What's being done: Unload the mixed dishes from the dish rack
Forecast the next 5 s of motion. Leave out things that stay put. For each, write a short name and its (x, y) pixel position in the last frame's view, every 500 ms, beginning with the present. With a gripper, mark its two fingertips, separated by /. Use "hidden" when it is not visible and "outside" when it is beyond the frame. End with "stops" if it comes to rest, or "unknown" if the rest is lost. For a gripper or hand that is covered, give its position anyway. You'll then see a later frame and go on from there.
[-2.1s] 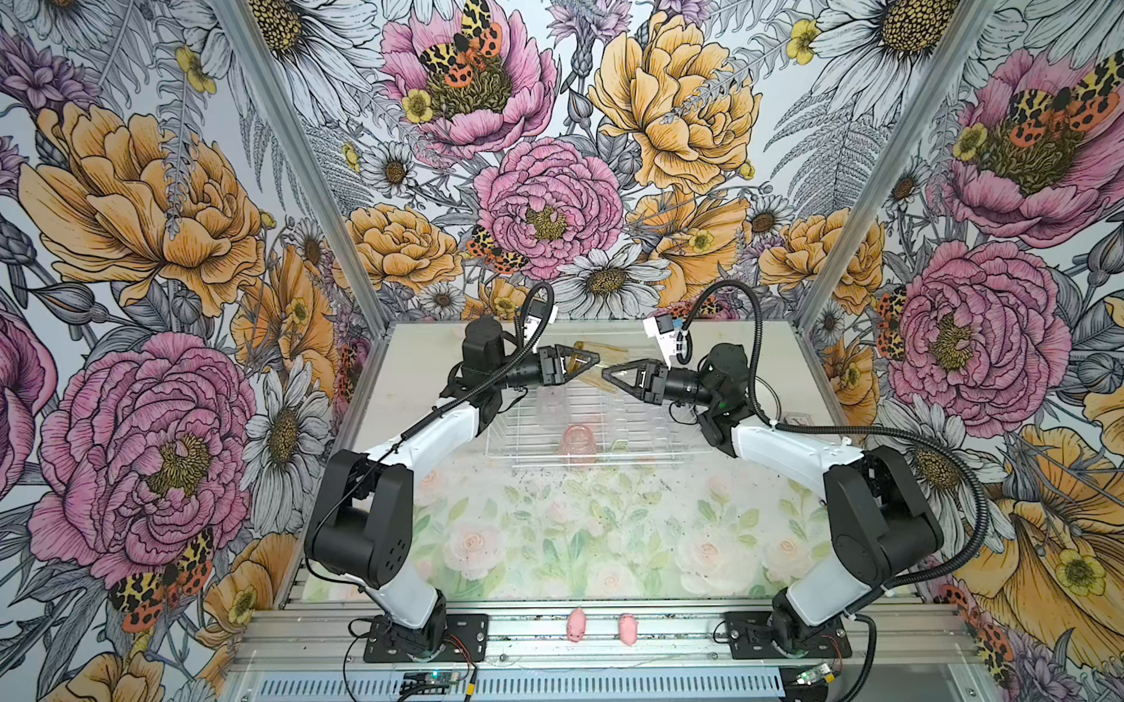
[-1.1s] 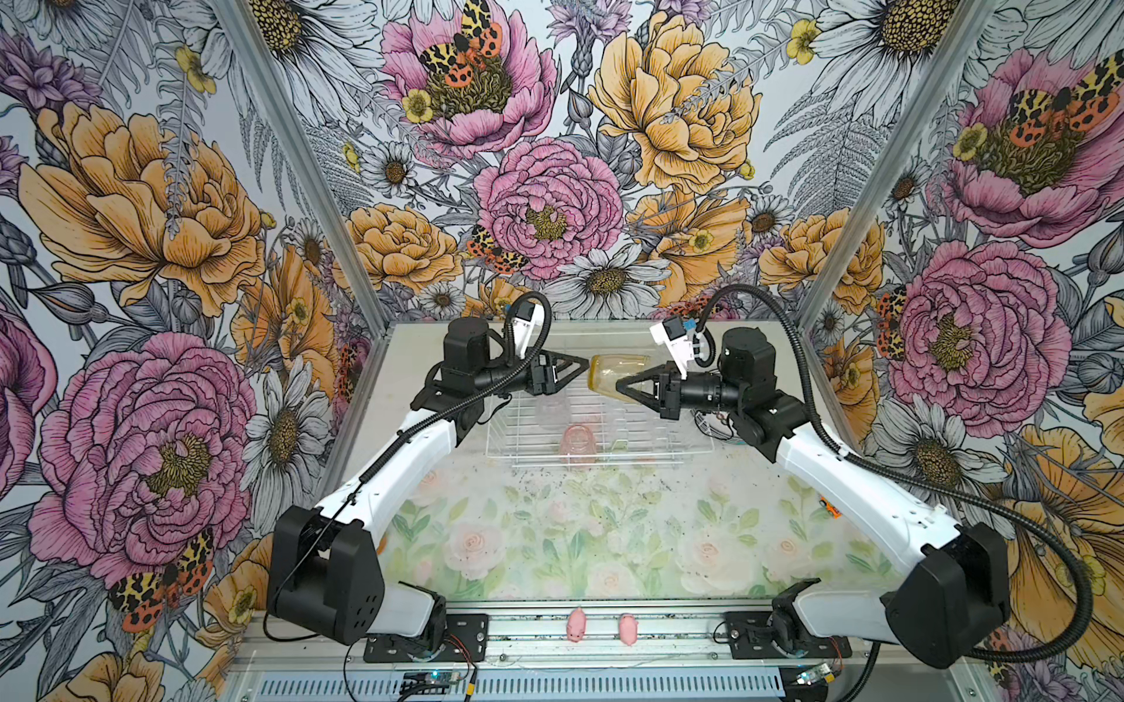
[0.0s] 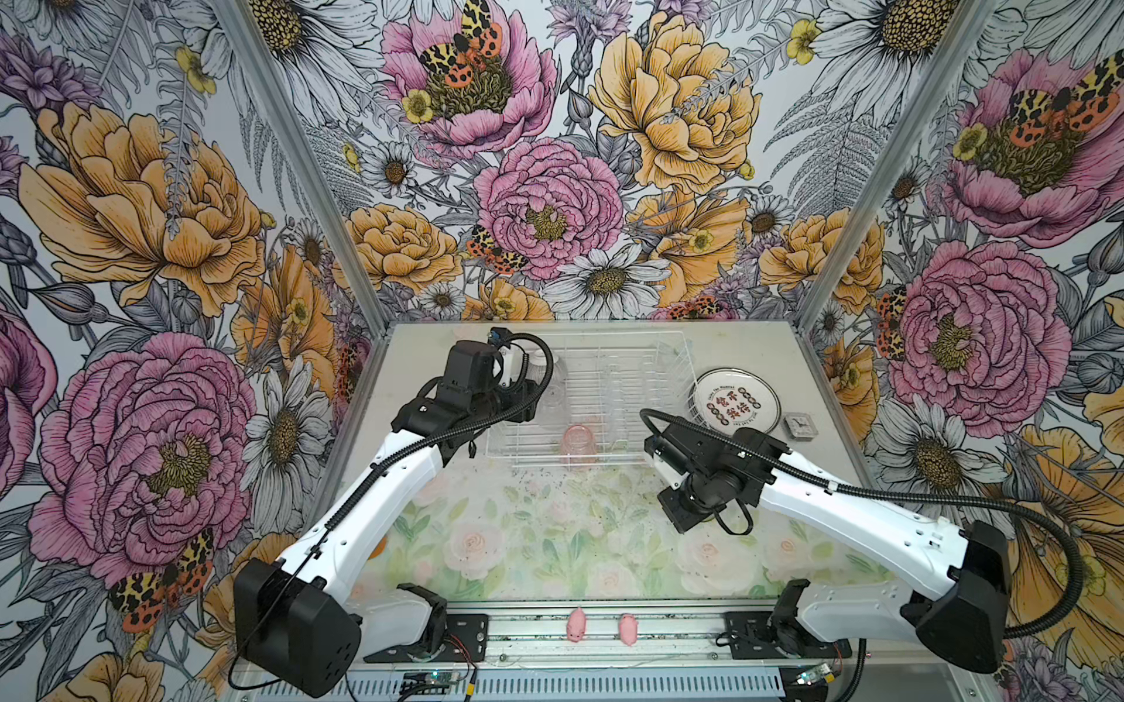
robot's left gripper: (510, 387)/(540, 391) (511, 391)/(541, 395) (511, 391)/(541, 395) (512, 393)/(542, 397) (523, 398)/(554, 404) (558, 411)/(592, 426) (560, 417)/(596, 433) (567, 425)/(602, 440) (566, 427)/(599, 442) (566, 427)/(598, 442) (563, 426)/(592, 438)
robot's right gripper: (674, 511)/(676, 510) (670, 525)/(672, 523) (667, 514)/(669, 513) (661, 511)/(670, 506) (651, 491)/(671, 481) (662, 449)/(686, 439) (686, 407)/(714, 403) stops

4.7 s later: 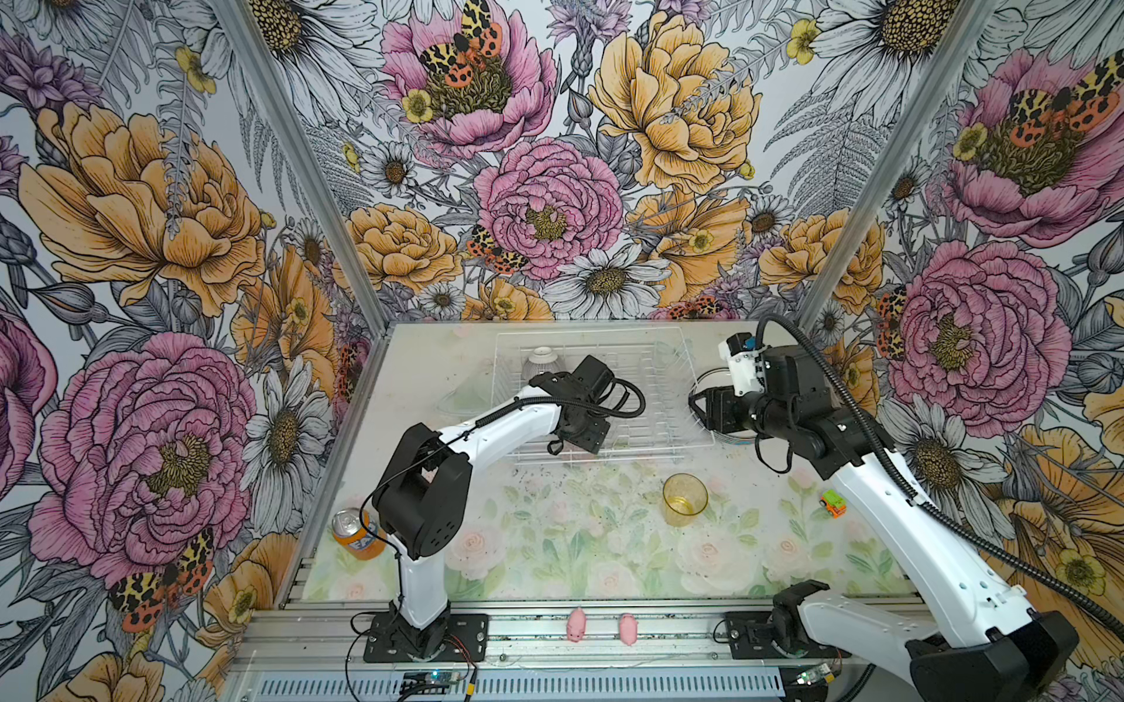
pink translucent cup: hidden hidden hidden (580, 441) hidden hidden hidden (576, 429) (582, 410) (596, 381) (613, 369)
robot's left gripper: (566, 428)/(596, 442) (554, 423)/(582, 431) (556, 416)/(579, 421) (537, 407)/(576, 421) (537, 427)/(574, 443) (542, 429)/(578, 443) (548, 430)/(576, 441) (546, 426)/(573, 434) (554, 407)/(578, 410) (581, 378)/(597, 379) (601, 368)/(612, 370)
robot's right gripper: (691, 400)/(717, 397) (683, 403)/(707, 400) (665, 407)/(686, 404) (665, 405)/(685, 402) (666, 405)/(687, 402) (668, 406)/(689, 404) (669, 405)/(690, 403) (666, 405)/(686, 402) (650, 409)/(661, 407) (641, 412)/(647, 410) (637, 395)/(640, 393)

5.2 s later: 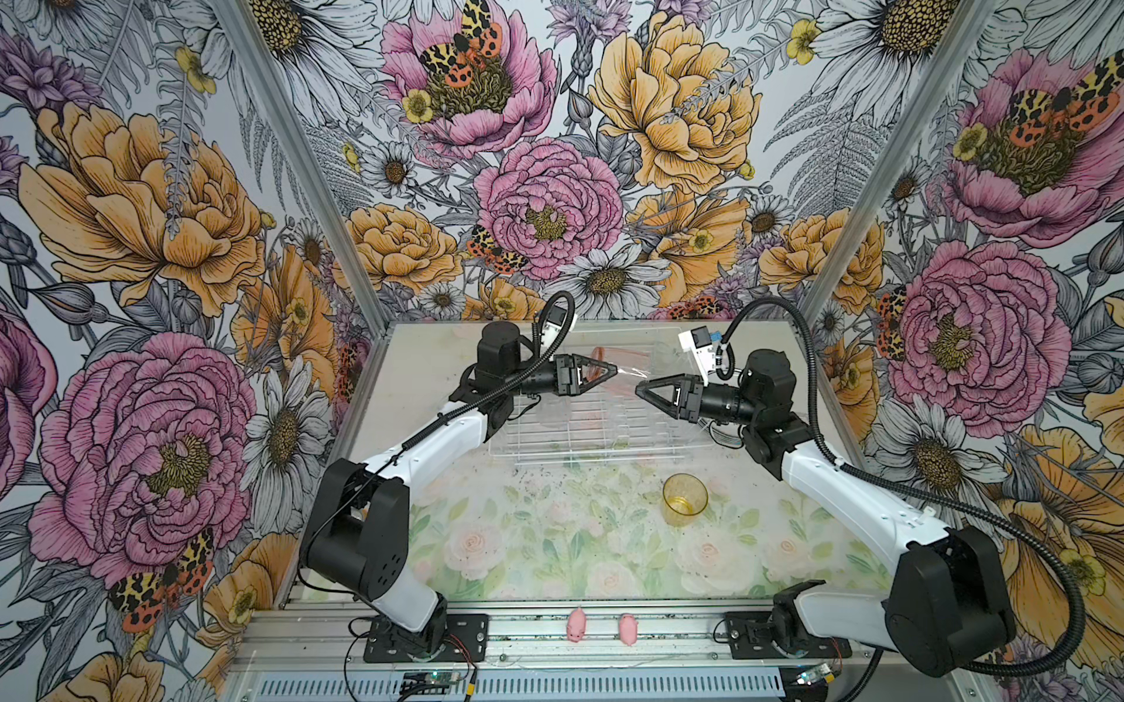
pink translucent cup: (620, 369) (630, 367) (634, 366) (637, 366) (643, 385) (634, 429) hidden hidden hidden hidden hidden
robot's left gripper: (605, 370)/(615, 371) (619, 367)/(625, 367) (624, 366)/(627, 365) (615, 368)/(624, 371) (571, 368)/(592, 373) (521, 383)/(550, 385) (511, 392)/(541, 391) stops
robot's right gripper: (637, 389)/(639, 386) (635, 374)/(635, 373) (636, 370)/(636, 370) (636, 369)/(636, 369) (641, 385)/(642, 385) (626, 437)/(628, 436) (615, 501)/(617, 499) (621, 518)/(622, 516) stops

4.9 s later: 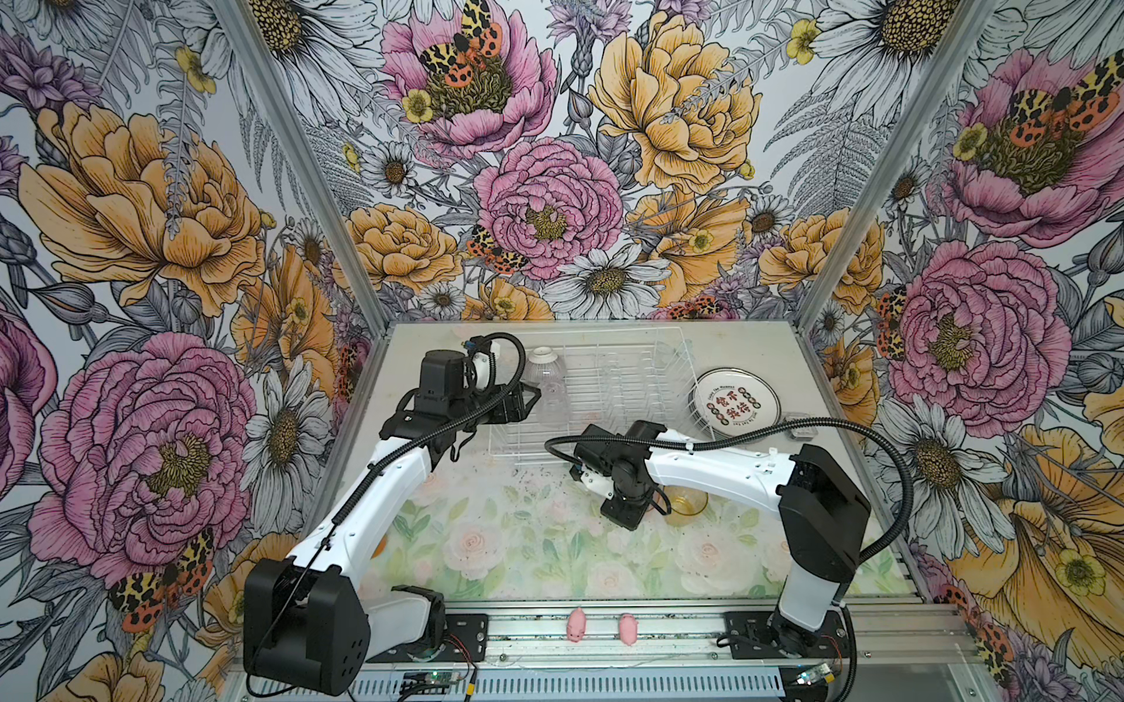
clear cup: (555, 400) (555, 400) hidden hidden hidden hidden hidden hidden hidden (576, 367) (590, 356)
robot's left gripper: (509, 396)/(538, 393) (509, 396)/(539, 394) (522, 400)/(560, 403) (530, 388)/(571, 398) (533, 394)/(571, 404) (533, 393)/(569, 403) (537, 396)/(567, 405) (540, 396)/(567, 403) (541, 386)/(566, 388) (559, 370)/(577, 370) (574, 357)/(585, 356)
robot's right gripper: (625, 519)/(629, 513) (625, 517)/(631, 505) (630, 461)/(642, 449) (651, 418)/(665, 411) (656, 414)/(671, 408) (654, 413)/(668, 408) (652, 412)/(665, 407) (648, 413)/(662, 409) (637, 414)/(649, 410) (622, 410)/(630, 407) (616, 393)/(621, 390)

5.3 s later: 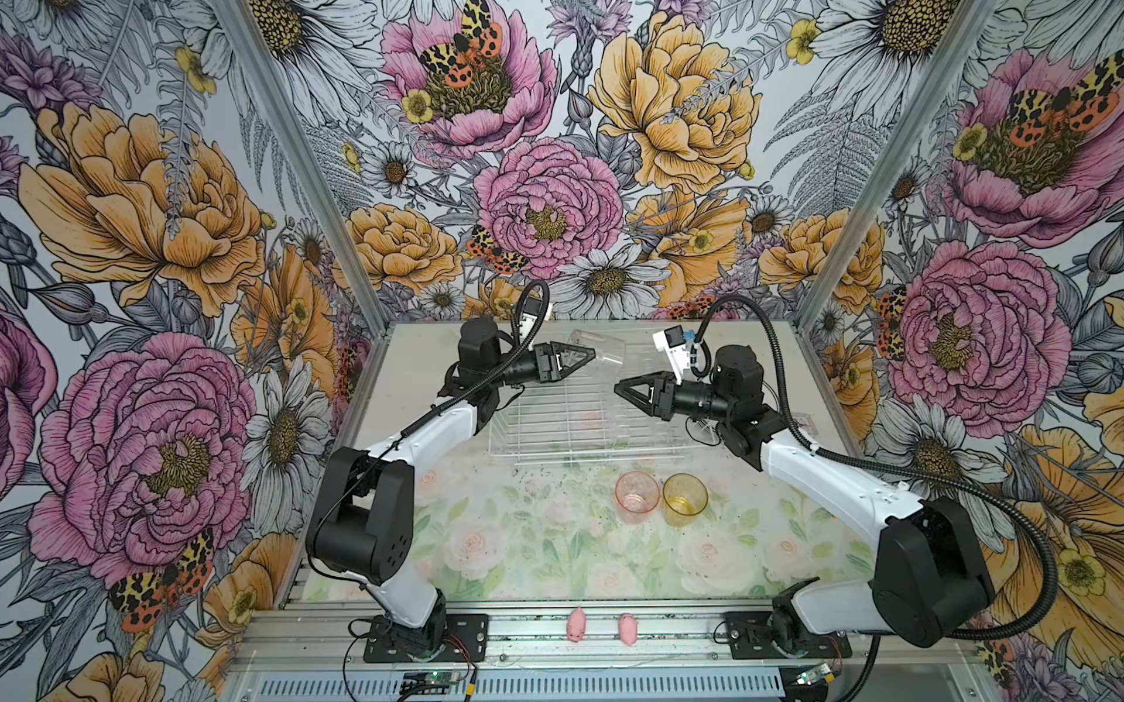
robot's left gripper: (585, 355)/(594, 354) (593, 356)/(600, 355) (599, 354)/(604, 352) (599, 350)/(602, 348) (594, 357)/(601, 357) (555, 359)/(577, 361) (506, 372)/(538, 369) (486, 378)/(519, 373) (476, 379)/(510, 373) stops
robot's right gripper: (616, 386)/(621, 383) (616, 378)/(621, 374) (613, 358)/(616, 357) (611, 354)/(612, 353) (611, 352)/(612, 352) (615, 363)/(616, 362) (595, 446)/(596, 444) (596, 506)/(597, 503) (588, 513)/(589, 510) stops

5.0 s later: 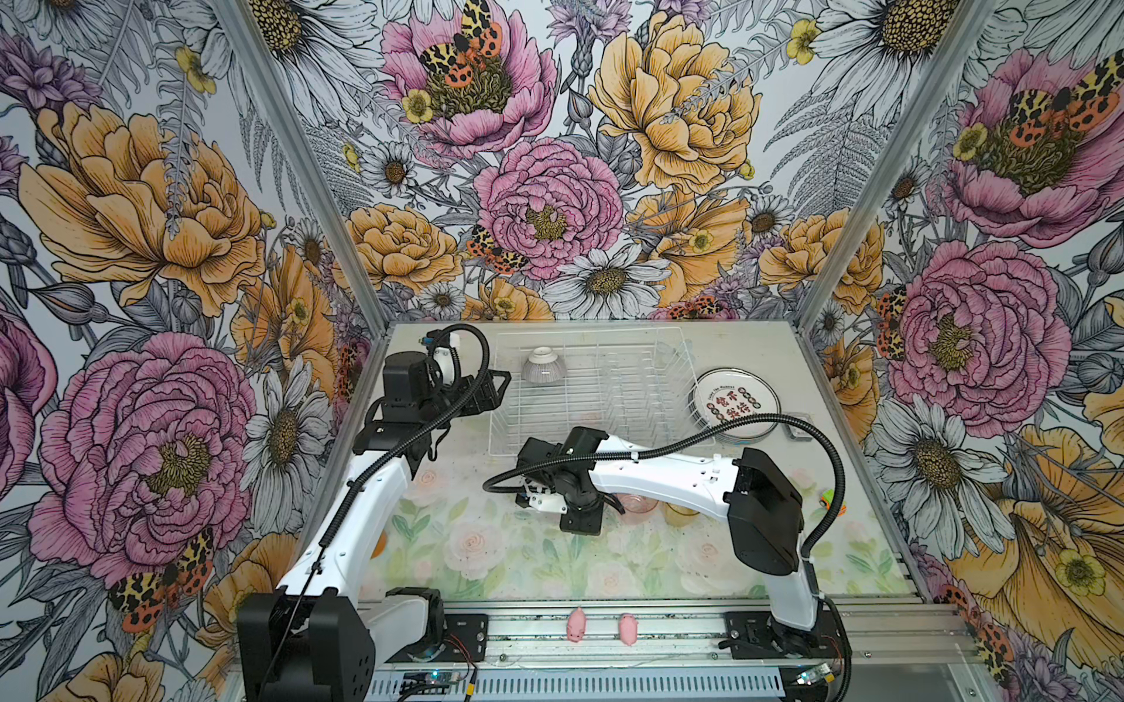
robot's left gripper: (475, 383)/(508, 376) (475, 383)/(509, 377) (475, 383)/(509, 377) (475, 384)/(510, 378) (493, 379)/(529, 378) (521, 346)/(561, 350) (523, 353)/(556, 355) (526, 346)/(558, 347) (527, 353)/(556, 354) (530, 352)/(557, 352) (536, 352)/(557, 352)
robot's right gripper: (586, 520)/(586, 518) (586, 519)/(587, 511) (587, 513)/(588, 504) (582, 505)/(584, 494) (588, 447)/(592, 437) (609, 405)/(616, 398) (623, 365)/(630, 360) (629, 361)/(637, 357) stops

